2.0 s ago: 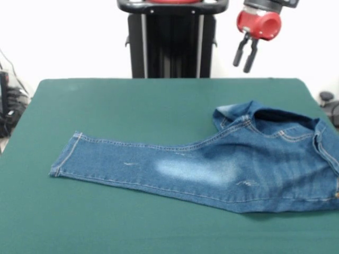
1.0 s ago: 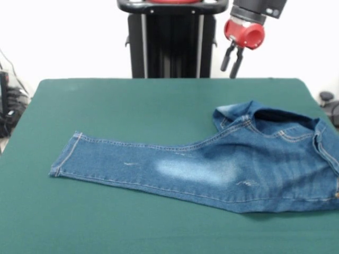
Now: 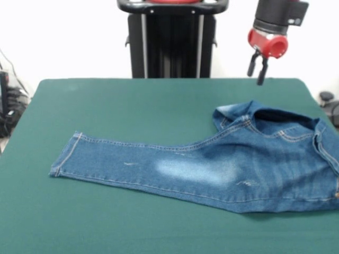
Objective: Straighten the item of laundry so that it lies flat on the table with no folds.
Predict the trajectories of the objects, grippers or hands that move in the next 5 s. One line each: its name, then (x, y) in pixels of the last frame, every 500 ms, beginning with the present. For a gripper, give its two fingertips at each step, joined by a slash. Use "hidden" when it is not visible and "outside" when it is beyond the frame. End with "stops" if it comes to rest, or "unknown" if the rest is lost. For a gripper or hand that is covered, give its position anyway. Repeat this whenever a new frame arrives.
gripper: (256, 84)/(249, 77) (271, 84)/(264, 77) (276, 90)/(270, 83) (262, 100)/(257, 91) (259, 102)/(255, 93) (259, 102)/(255, 93) (263, 95)/(258, 86) (275, 67)/(269, 60) (272, 54)/(267, 47) (258, 61)/(255, 54) (251, 71)/(248, 64)

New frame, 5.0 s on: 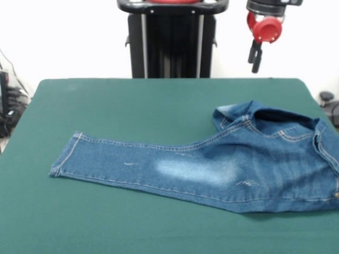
gripper: (251, 71)/(248, 64) (252, 78)/(249, 70) (253, 83)/(250, 74) (244, 105)/(240, 95) (236, 121)/(233, 110) (231, 124)/(228, 113) (227, 124)/(225, 112) (216, 115)/(216, 115) (212, 114)/(212, 114) (210, 113)/(210, 113) (219, 95)/(219, 95)

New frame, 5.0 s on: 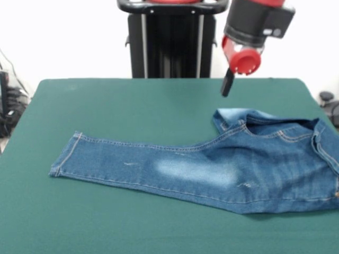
gripper: (223, 85)/(223, 85) (219, 81)/(219, 81) (212, 83)/(212, 83) (225, 82)/(225, 82) (245, 97)/(245, 97) (253, 109)/(253, 109) (256, 117)/(256, 117) (261, 123)/(252, 110) (255, 121)/(246, 108) (252, 120)/(244, 107) (260, 119)/(250, 106)

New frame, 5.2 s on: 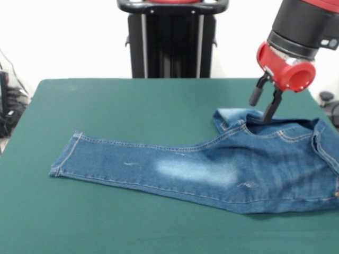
gripper: (259, 119)/(250, 106) (263, 113)/(254, 100) (265, 95)/(256, 84) (257, 91)/(249, 80) (255, 94)/(248, 83) (260, 99)/(253, 87) (256, 112)/(249, 100) (246, 129)/(239, 117) (238, 138)/(231, 127) (231, 138)/(229, 133) (229, 141)/(229, 141)

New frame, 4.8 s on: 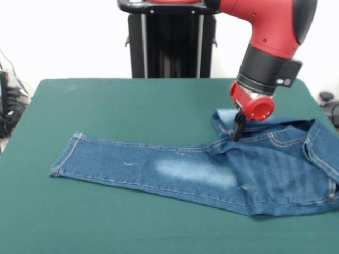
blue jeans: (224, 167) (222, 166) (217, 165) (206, 162) (201, 160) (199, 156) (177, 131) (161, 70) (161, 13) (156, 8) (109, 11)
gripper: (230, 139)/(230, 139) (228, 142)/(228, 142) (214, 134)/(214, 134) (185, 121)/(185, 121) (183, 118)/(183, 118) (185, 110)/(185, 110) (184, 53)/(184, 53) outside outside outside outside

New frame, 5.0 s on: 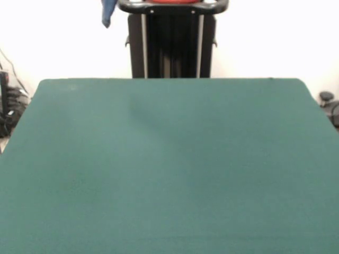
blue jeans: (109, 11) (115, 3) hidden hidden (148, 121) stops

